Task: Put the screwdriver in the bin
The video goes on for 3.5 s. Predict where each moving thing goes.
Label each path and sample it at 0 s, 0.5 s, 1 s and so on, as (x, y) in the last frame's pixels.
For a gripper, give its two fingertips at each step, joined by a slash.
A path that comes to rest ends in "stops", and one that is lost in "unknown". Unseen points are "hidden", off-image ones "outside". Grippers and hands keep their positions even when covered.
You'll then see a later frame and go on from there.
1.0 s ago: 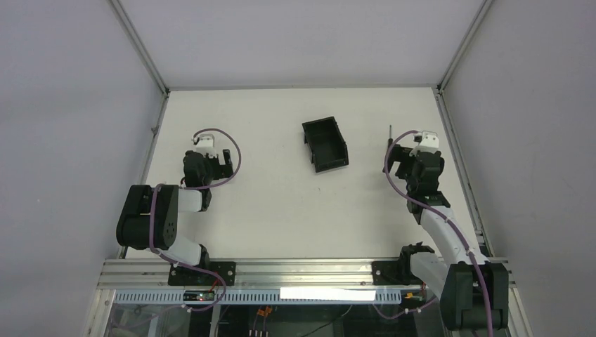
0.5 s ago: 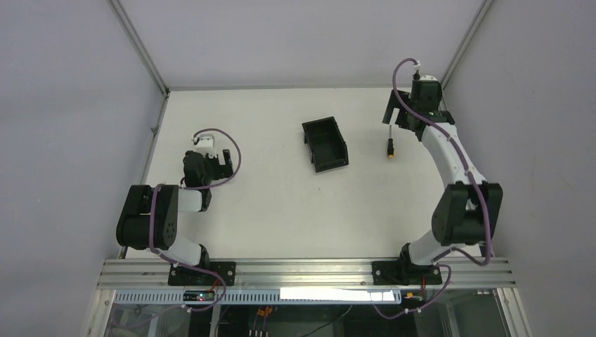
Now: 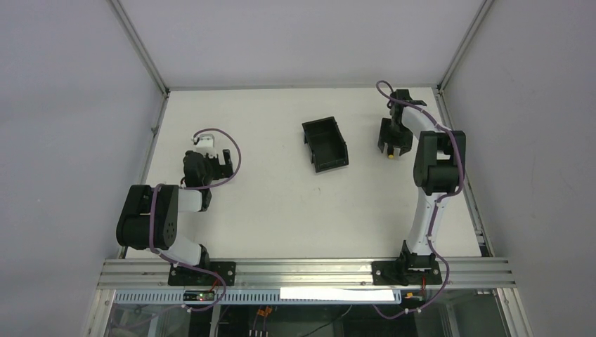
black and yellow screwdriver: (390, 142) (392, 141) (370, 115) (327, 133) (329, 145) stops
right gripper: (381, 152)/(401, 155) (388, 151)/(396, 152) (371, 130)/(377, 129) (333, 145)/(339, 141) (332, 154)/(339, 149) (332, 149)/(348, 144) (361, 130)/(377, 130) (386, 131)/(401, 133)

